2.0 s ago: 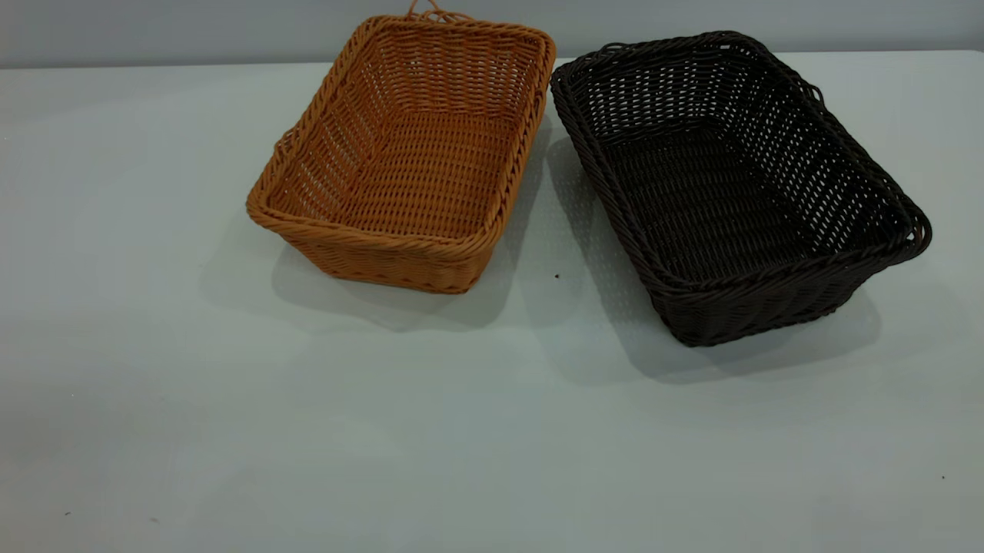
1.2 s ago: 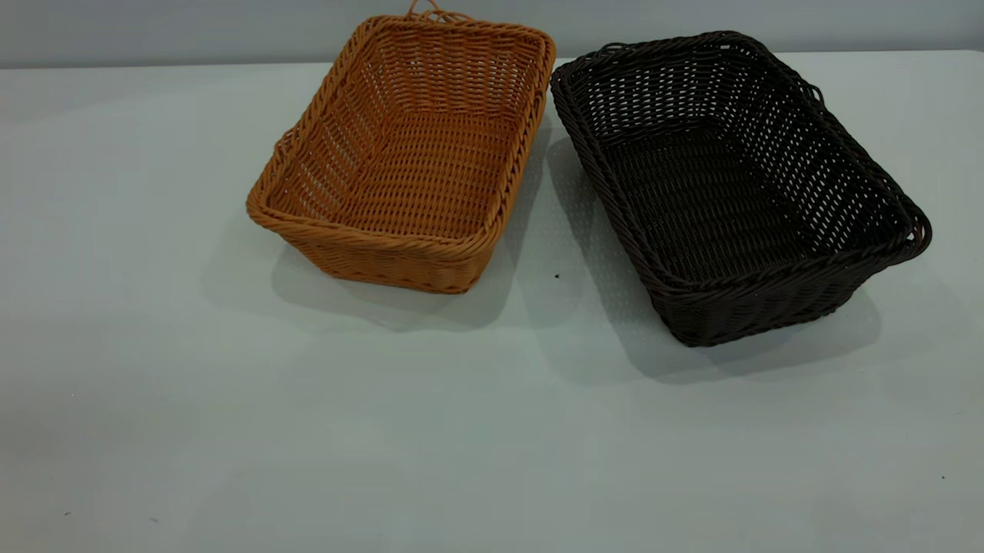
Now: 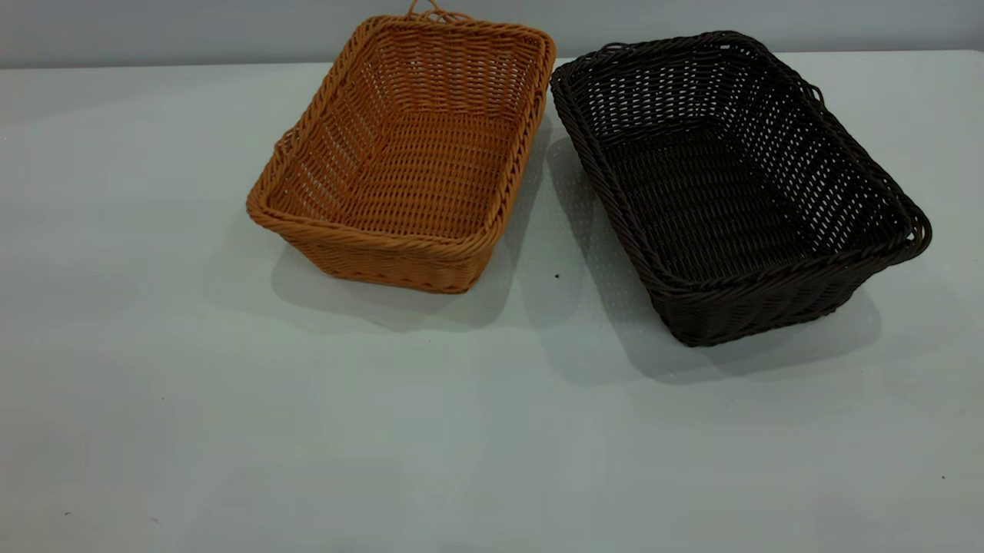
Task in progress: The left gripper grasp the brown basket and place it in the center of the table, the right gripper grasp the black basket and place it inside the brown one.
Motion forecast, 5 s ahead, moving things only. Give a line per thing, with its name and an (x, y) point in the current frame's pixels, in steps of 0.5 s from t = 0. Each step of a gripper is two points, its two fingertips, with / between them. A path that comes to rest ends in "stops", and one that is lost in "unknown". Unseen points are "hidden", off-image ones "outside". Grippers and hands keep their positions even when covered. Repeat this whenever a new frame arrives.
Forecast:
brown wicker basket: (407, 157) (407, 157) (407, 157) (407, 157) (407, 156) (405, 147) (373, 51) (362, 34) (360, 34) (358, 36) (325, 68)
black wicker basket: (733, 186) (733, 186) (733, 186) (733, 186) (733, 186) (733, 186) (733, 186) (733, 186) (733, 186) (731, 185) (765, 94)
robot's left gripper: outside outside (96, 2)/(160, 14) (236, 81)/(287, 94) (299, 128)/(342, 138) (335, 137)/(342, 139) outside outside outside outside outside
robot's right gripper: outside outside outside outside outside outside (929, 154)/outside (808, 211)/(854, 288) (782, 246)/(813, 319) (757, 273)/(782, 313) (834, 229)/(839, 238)

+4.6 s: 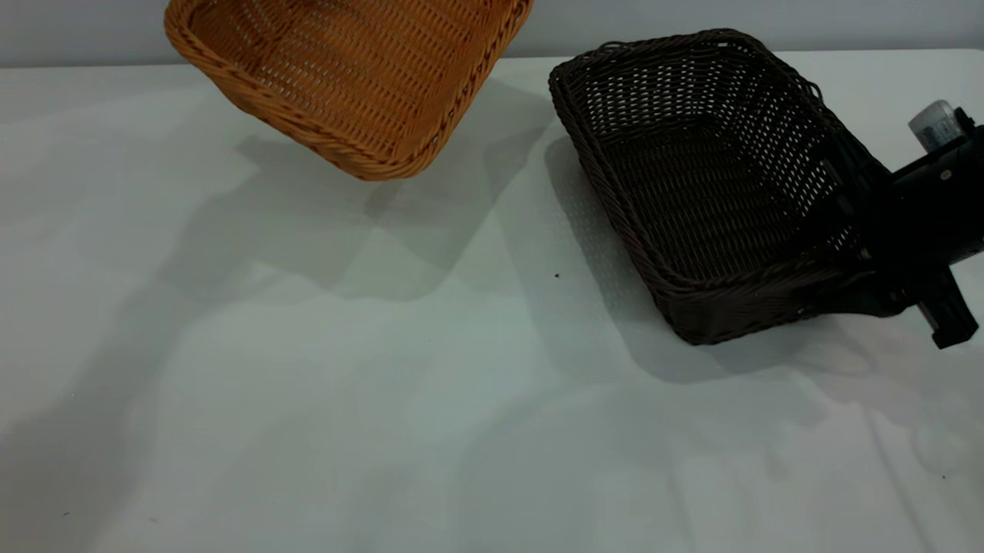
brown wicker basket: (358, 37) (321, 72) (320, 124) (413, 205) (480, 252) stops
black wicker basket: (730, 184) (770, 81) (829, 6) (888, 22) (861, 43) (817, 49) (560, 89) (498, 133) (484, 171) (480, 193) (478, 194)
robot's left gripper: outside outside (316, 24)/(317, 29) (462, 160)/(462, 166) (499, 151)/(500, 180) (401, 23)/(426, 56) outside/(228, 7) stops
robot's right gripper: (764, 279)/(785, 311) (842, 194)/(846, 203) outside outside outside outside (750, 87)/(759, 91) (674, 149)/(683, 152) (667, 187)/(676, 190) (657, 202)/(667, 205) (629, 191)/(686, 206)

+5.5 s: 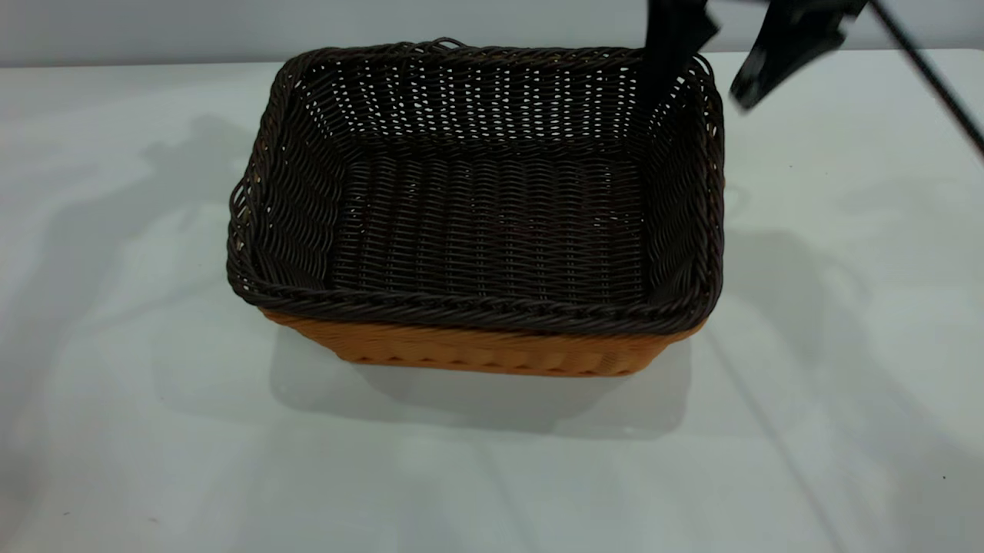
robot's right gripper: (651, 98)/(720, 102) outside outside stops

